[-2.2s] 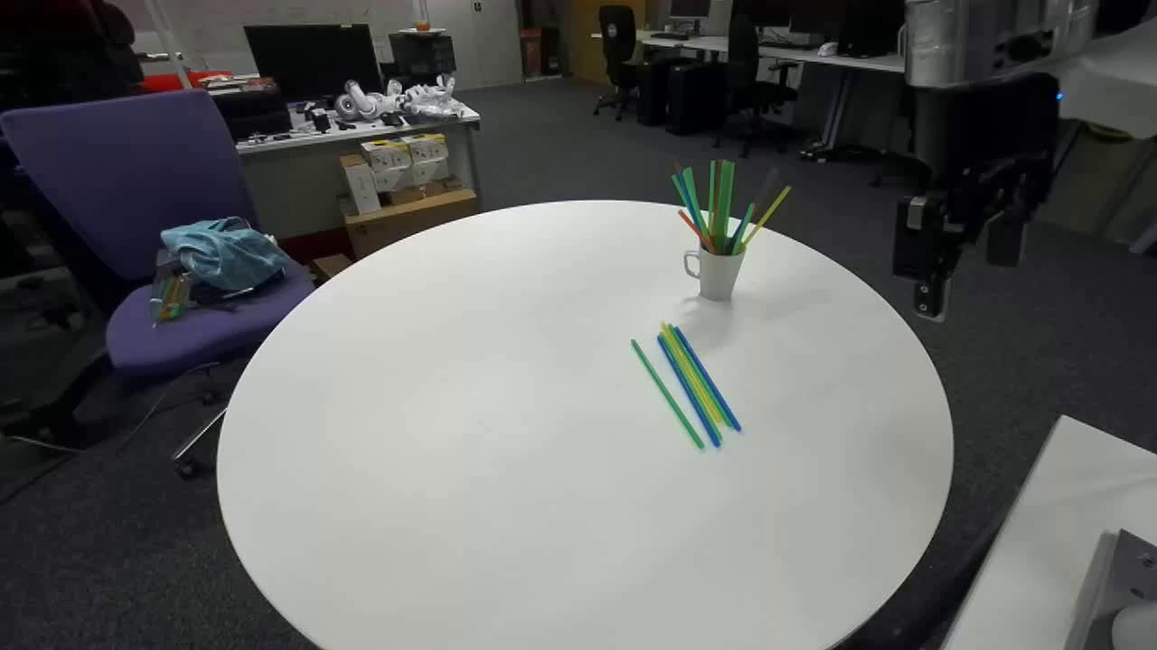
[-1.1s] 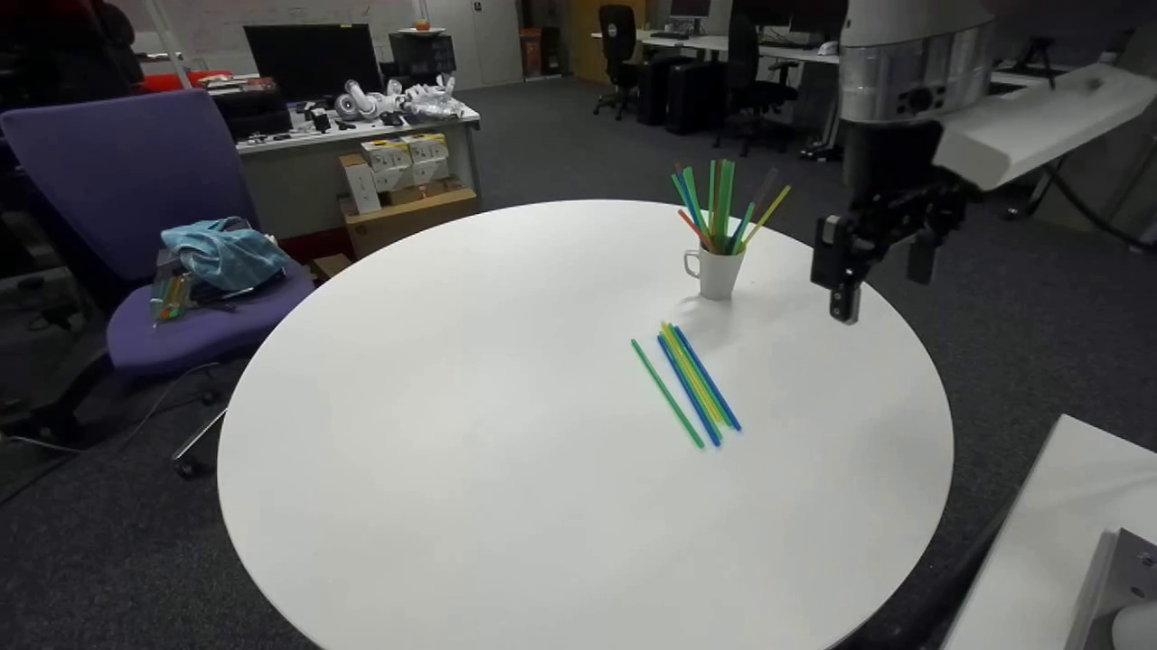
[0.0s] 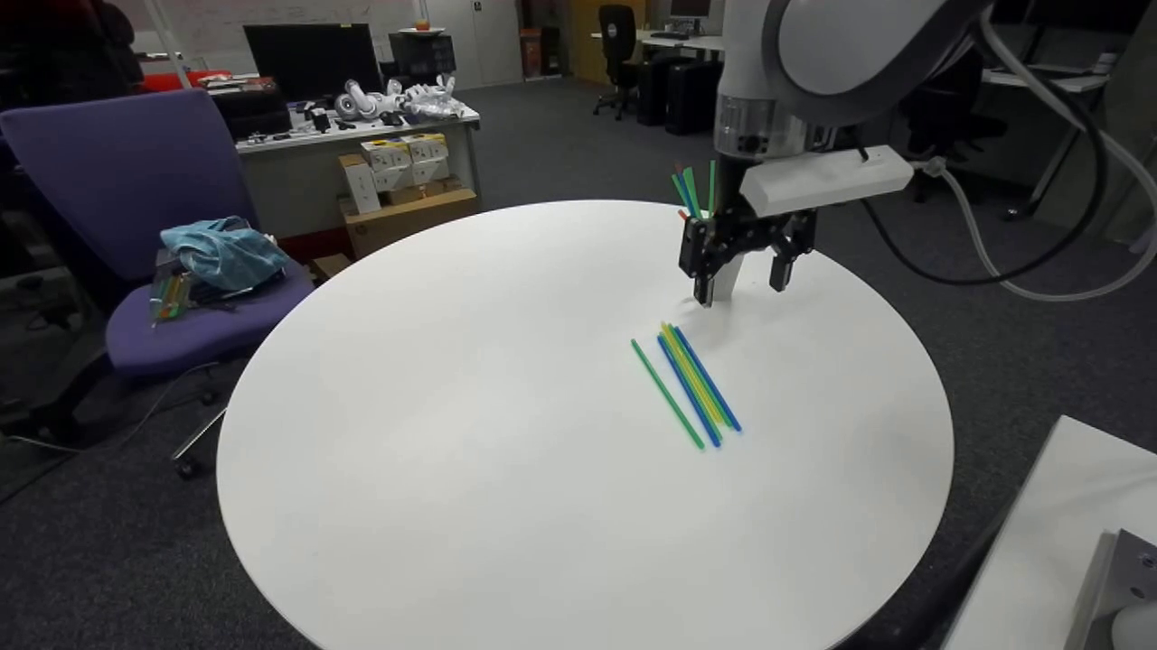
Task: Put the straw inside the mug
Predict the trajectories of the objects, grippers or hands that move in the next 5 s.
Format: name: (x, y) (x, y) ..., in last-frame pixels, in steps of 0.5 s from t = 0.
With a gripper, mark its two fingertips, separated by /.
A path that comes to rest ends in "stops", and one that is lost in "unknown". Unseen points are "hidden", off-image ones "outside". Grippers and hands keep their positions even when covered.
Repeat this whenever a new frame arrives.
green straw: (667, 394) (667, 394) (667, 394) (667, 394) (667, 394) (667, 394) (667, 394) (667, 394) (666, 394) (655, 394) (638, 377)
gripper: (772, 288)/(706, 303) (751, 292)/(685, 305) (689, 321)/(628, 329) (663, 330)/(606, 338) (656, 332)/(601, 340) (655, 334)/(600, 342) (662, 363)/(609, 374) (665, 368)/(614, 380) (661, 371)/(611, 383) (645, 373)/(613, 380) (627, 374)/(624, 375)

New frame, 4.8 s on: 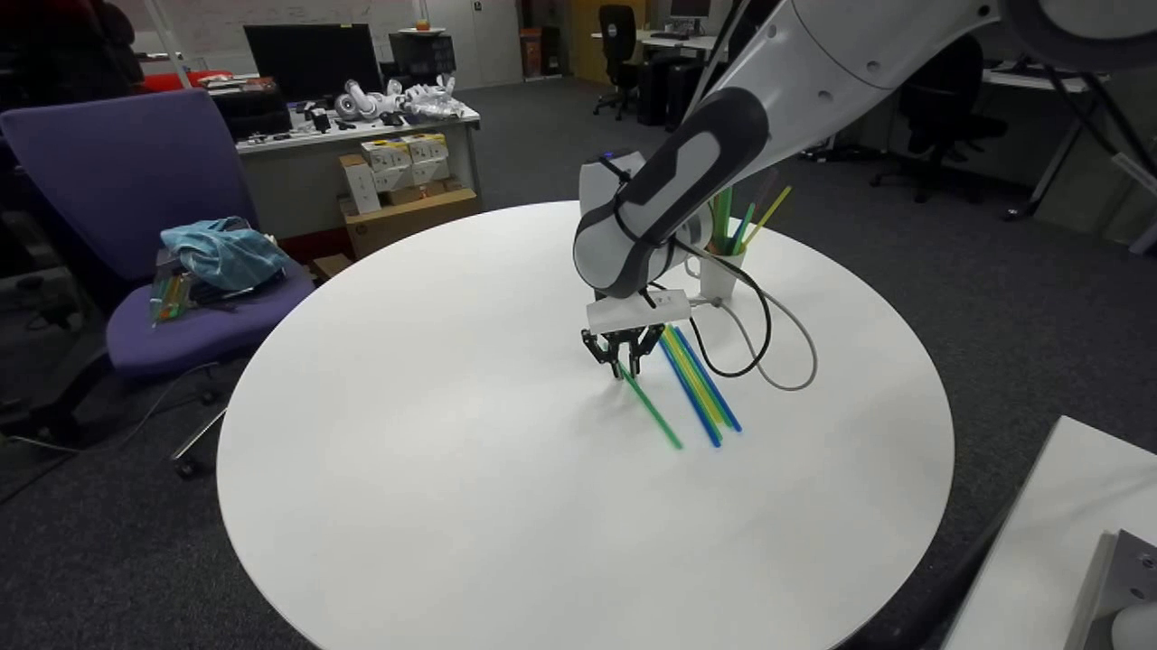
green straw: (642, 395) (632, 350) (623, 305) (617, 256) (630, 196) (656, 141) (689, 100) (704, 124) (711, 165) (720, 190) (727, 206)
gripper: (633, 374)/(619, 377) (626, 373)/(626, 373) (625, 315)/(624, 315) (617, 229)/(616, 229) (636, 166)/(635, 166) (667, 93)/(666, 93) (705, 34)/(704, 34) (716, 60)/(715, 60) (720, 111)/(719, 111) (727, 133)/(726, 133) (732, 140)/(732, 140)

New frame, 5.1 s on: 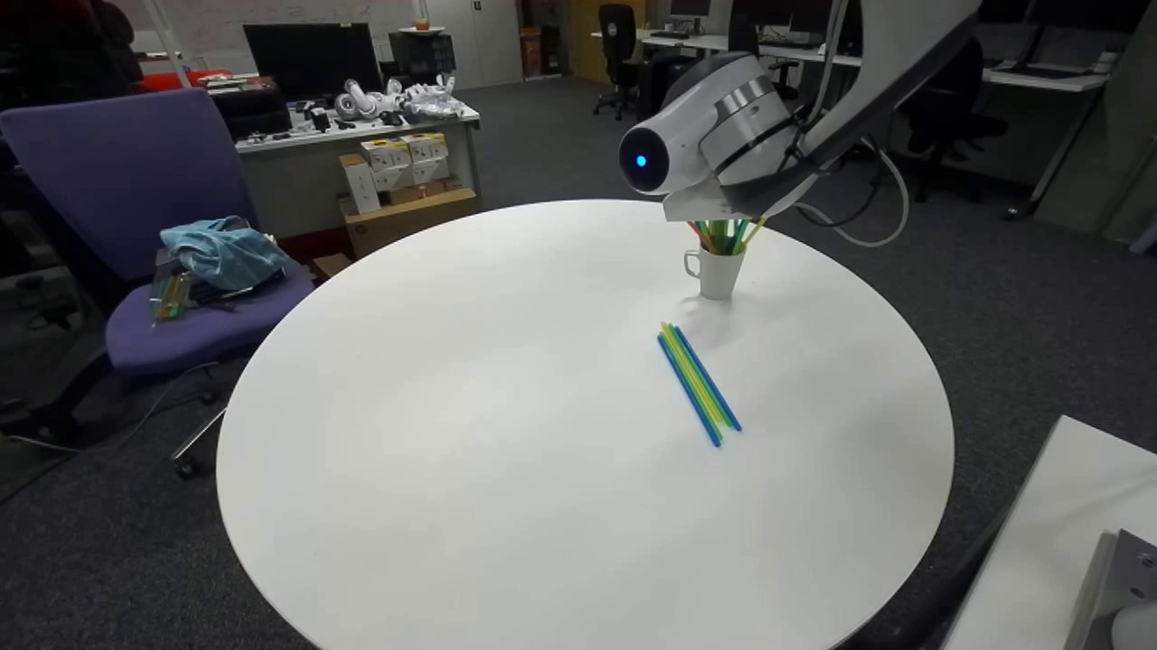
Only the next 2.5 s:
green straw: (729, 209) (734, 222) (738, 232) stops
gripper: (732, 143)/(732, 143) (740, 150)/(718, 154) (751, 150)/(703, 157) (733, 165)/(682, 168) (706, 183)/(652, 182) (683, 227)/(625, 225)

